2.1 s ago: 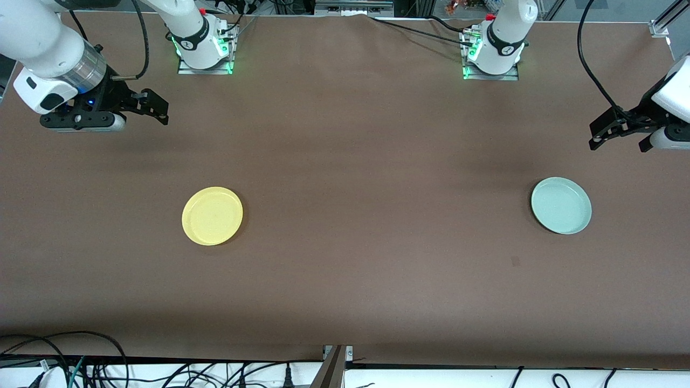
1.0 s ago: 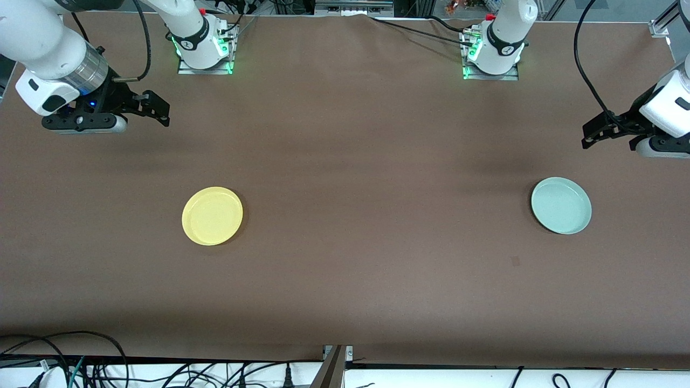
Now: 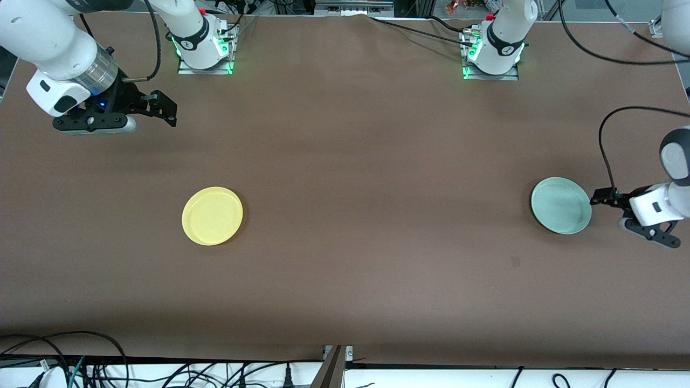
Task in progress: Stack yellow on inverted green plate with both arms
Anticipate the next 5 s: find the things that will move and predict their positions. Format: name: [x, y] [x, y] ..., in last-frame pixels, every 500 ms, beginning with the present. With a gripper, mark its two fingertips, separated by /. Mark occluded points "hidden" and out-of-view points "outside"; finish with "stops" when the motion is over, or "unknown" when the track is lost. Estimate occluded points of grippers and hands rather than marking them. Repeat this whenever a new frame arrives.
green plate: [562, 206] [562, 206] [562, 206] [562, 206] [564, 204] [550, 201] [490, 205] [449, 203] [407, 201] [369, 193] [333, 181]
robot's left gripper: [593, 202]/[623, 215] [587, 210]/[612, 226] [585, 214]/[601, 224] [584, 217]/[591, 221] [590, 218]/[591, 219] [587, 218]/[588, 219] [517, 213]/[518, 214] [435, 195]/[436, 196] [405, 199]/[406, 199] [377, 181]/[382, 180] [322, 164]/[349, 166]
robot's right gripper: [134, 125]/[173, 124] [136, 126]/[175, 124] [136, 126]/[175, 124] [135, 126]/[174, 124] [136, 128]/[174, 127] [135, 129]/[173, 127] [137, 131]/[175, 130] [140, 140]/[177, 139] [121, 147]/[158, 145] [126, 157]/[161, 155] [128, 164]/[163, 162]

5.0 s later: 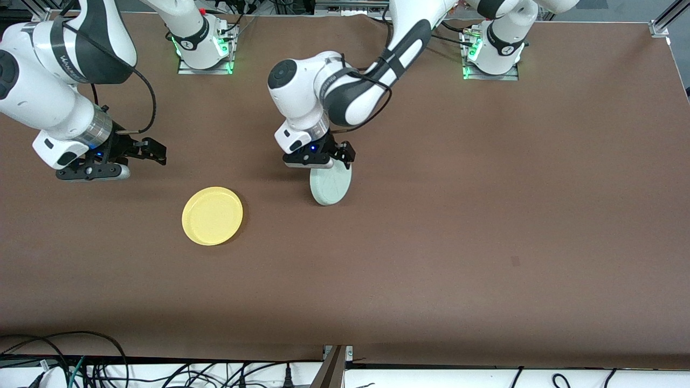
green plate: [331, 180] [346, 191] [352, 198] stops
yellow plate: [212, 216] [212, 216] [212, 216] [212, 216] [212, 216] [212, 216] [212, 216] [213, 218] [252, 208] [323, 192] [355, 184]
robot's left gripper: [320, 165]/[348, 166] [309, 182]/[338, 184] [306, 191]/[334, 192] [362, 197]/[396, 195] [461, 200]/[502, 199] [556, 183]/[601, 189] [569, 159]/[614, 164] [573, 152]/[617, 156] [575, 151]/[619, 155] [578, 145]/[623, 148] [588, 144]/[633, 148]
robot's right gripper: [128, 164]/[163, 162] [122, 166]/[157, 164] [118, 168]/[153, 166] [127, 188]/[160, 186] [157, 213]/[185, 212] [170, 213]/[191, 213] [178, 214]/[188, 214] [183, 217]/[184, 217] [220, 207]/[221, 207] [293, 185]/[294, 185] [327, 177]/[327, 177]

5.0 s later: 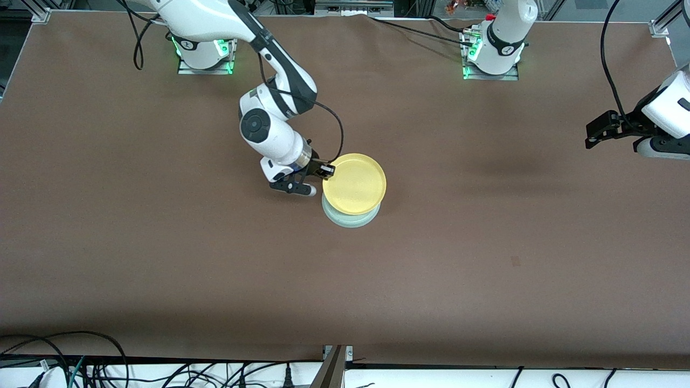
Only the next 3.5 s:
robot's right gripper: [325, 177]/[326, 177] [326, 181]/[327, 181] [326, 186]/[327, 186] [322, 187]/[329, 189] [297, 188]/[323, 194] [219, 157]/[253, 160] [139, 129]/[177, 129] [105, 129]/[146, 126]

